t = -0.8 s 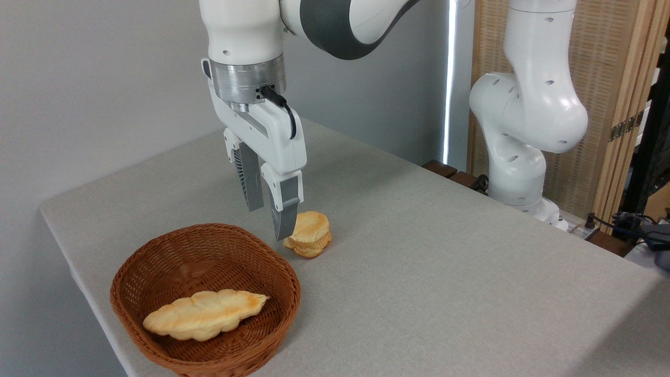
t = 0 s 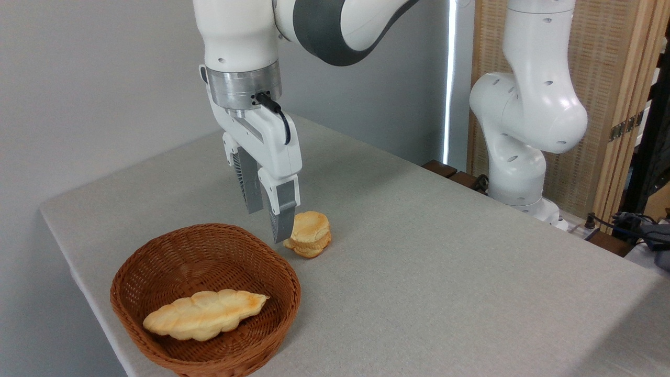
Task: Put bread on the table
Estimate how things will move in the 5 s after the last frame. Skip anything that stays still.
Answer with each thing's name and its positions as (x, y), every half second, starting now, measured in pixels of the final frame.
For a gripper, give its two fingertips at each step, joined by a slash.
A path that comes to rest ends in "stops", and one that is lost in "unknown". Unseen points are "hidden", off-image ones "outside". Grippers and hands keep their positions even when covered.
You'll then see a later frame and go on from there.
long golden croissant bread: (205, 314) (205, 314) (205, 314) (205, 314) (205, 314) (205, 314) (203, 314) (202, 314) (201, 312) (198, 297) (233, 252)
robot gripper: (282, 241)/(254, 210) (270, 251)/(245, 220) (258, 262)/(235, 229) (244, 277)/(224, 243) (229, 312)/(218, 274) (222, 327)/(216, 290) (218, 332)/(213, 296) (217, 333)/(213, 297) (216, 327)/(212, 301) (214, 310)/(211, 286) (253, 261)/(241, 241)

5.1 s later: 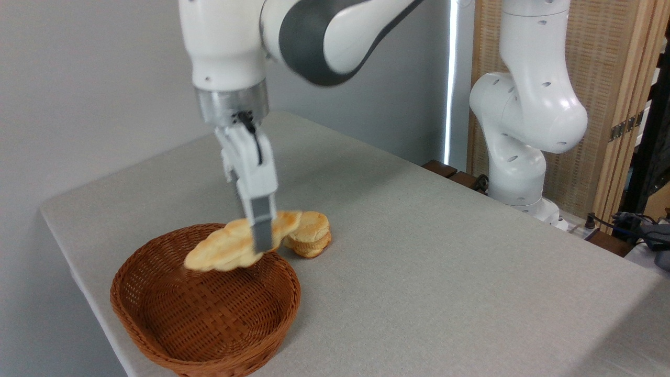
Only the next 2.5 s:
long golden croissant bread: (242, 242) (293, 221) (325, 215) (327, 217) (339, 237) (343, 245)
robot gripper: (263, 250)/(249, 230) (314, 228)/(296, 209) (347, 222)/(326, 204) (349, 225)/(328, 204) (348, 228)/(325, 200) (335, 229)/(312, 198)

